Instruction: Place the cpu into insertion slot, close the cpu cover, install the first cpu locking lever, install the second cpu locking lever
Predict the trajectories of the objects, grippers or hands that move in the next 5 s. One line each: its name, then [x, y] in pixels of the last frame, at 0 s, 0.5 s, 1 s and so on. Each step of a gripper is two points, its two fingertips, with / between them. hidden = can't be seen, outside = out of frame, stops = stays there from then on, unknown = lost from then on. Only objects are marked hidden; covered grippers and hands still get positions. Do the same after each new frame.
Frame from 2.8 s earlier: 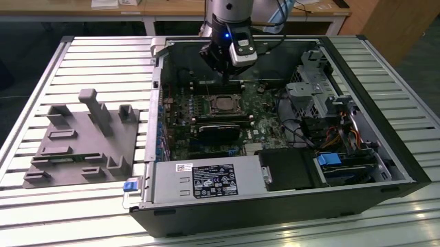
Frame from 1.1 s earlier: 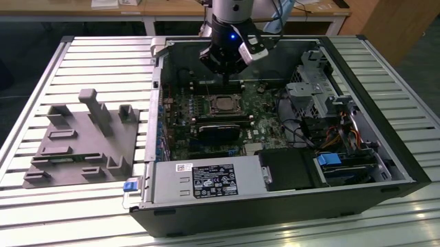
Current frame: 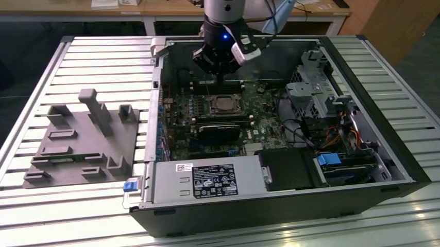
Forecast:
gripper: [219, 89]/[219, 89] [215, 89]/[214, 89] [210, 89]/[210, 89] [207, 90]/[206, 90] [205, 90]/[204, 90] [204, 90]/[203, 90] [203, 90]/[202, 90] [202, 88]/[202, 88] stops

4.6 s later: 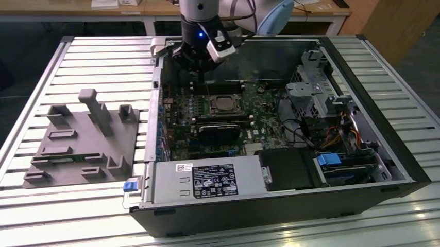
metal CPU locking lever: [207, 89] [208, 88] [211, 87] [214, 88] [219, 90] stops
gripper: [202, 86]/[201, 86] [204, 86]/[203, 86] [208, 86]/[207, 86] [213, 87]/[213, 87] [220, 87]/[220, 87] [221, 86]/[220, 86] [221, 88]/[220, 88] [223, 90]/[222, 90] stops

